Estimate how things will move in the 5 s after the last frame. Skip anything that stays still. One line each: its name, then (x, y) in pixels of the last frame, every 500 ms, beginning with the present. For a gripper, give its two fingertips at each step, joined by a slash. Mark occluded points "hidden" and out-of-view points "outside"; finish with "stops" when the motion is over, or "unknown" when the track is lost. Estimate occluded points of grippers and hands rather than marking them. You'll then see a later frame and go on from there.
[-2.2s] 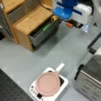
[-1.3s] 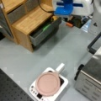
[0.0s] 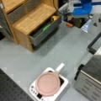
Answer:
toaster oven glass door: (95, 54) (95, 54) (95, 54) (95, 54) (95, 54) (95, 54) (95, 54) (94, 53) (93, 52) (92, 51) (90, 50)
robot gripper: (82, 20)/(99, 21) (90, 24)/(99, 24) (97, 29)/(99, 29) (99, 34)/(99, 34) (99, 37)/(99, 37) (99, 39)/(99, 39) (98, 40)/(99, 40) (96, 41)/(99, 40) (94, 43)/(99, 43) (91, 45)/(99, 45) (84, 44)/(99, 44)

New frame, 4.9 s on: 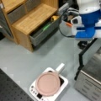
toaster oven glass door: (91, 50) (87, 49) (86, 49) (85, 49) (84, 49) (83, 49) (83, 50) (82, 51) (81, 52) stops
robot gripper: (85, 44)/(99, 44) (76, 44)/(93, 44) (75, 46)/(92, 46) (72, 48)/(89, 47) (71, 45)/(87, 45) (70, 43)/(86, 43) (70, 41)/(86, 41) (71, 39)/(86, 39) (71, 37)/(87, 37) (75, 42)/(90, 41) (78, 46)/(93, 44)

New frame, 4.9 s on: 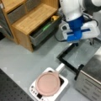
robot gripper: (77, 46)/(92, 44) (81, 48)/(96, 45) (84, 49)/(99, 46) (86, 52)/(99, 47) (87, 54)/(99, 48) (90, 57)/(99, 50) (91, 57)/(99, 49) (92, 60)/(99, 52) (91, 61)/(99, 53) (89, 61)/(99, 53) (90, 58)/(98, 54)

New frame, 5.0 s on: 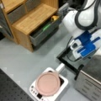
silver oven tray: hidden hidden hidden hidden (95, 58) (94, 57) (92, 56) stops
teal bowl: hidden hidden hidden hidden (99, 53) (98, 52) (96, 52) (97, 52) stops
robot gripper: (90, 58)/(98, 54) (92, 57)/(94, 55) (89, 56)/(91, 54) (86, 54)/(89, 53) (83, 53)/(86, 51) (81, 52)/(84, 50) (80, 51)/(82, 50) (76, 54)/(86, 48) (73, 54)/(86, 47) (68, 52)/(83, 45) (64, 48)/(80, 40)

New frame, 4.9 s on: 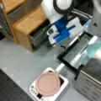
robot gripper: (64, 49)/(80, 40) (65, 47)/(80, 40) (66, 47)/(82, 42) (70, 47)/(86, 44) (73, 49)/(90, 45) (76, 48)/(92, 44) (78, 48)/(94, 45) (80, 49)/(97, 47) (80, 49)/(97, 48) (78, 50)/(96, 49) (79, 50)/(93, 49)

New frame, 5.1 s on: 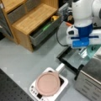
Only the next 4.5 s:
teal bowl: (97, 52) (96, 51) (96, 50) (94, 50) (91, 49) (87, 49) (81, 48) (74, 48) (69, 46) (66, 44)
orange toy vegetable: hidden hidden (97, 50) (94, 49) (92, 49) (88, 48) (81, 48) (75, 47) (70, 46) (68, 45)
robot gripper: (80, 50)/(93, 49) (84, 50)/(87, 50) (84, 49)/(87, 49) (81, 48)/(84, 48) (79, 46)/(82, 46) (74, 45)/(77, 45) (68, 44)/(71, 44) (61, 43)/(64, 43) (57, 40)/(59, 41) (54, 38)/(56, 39)

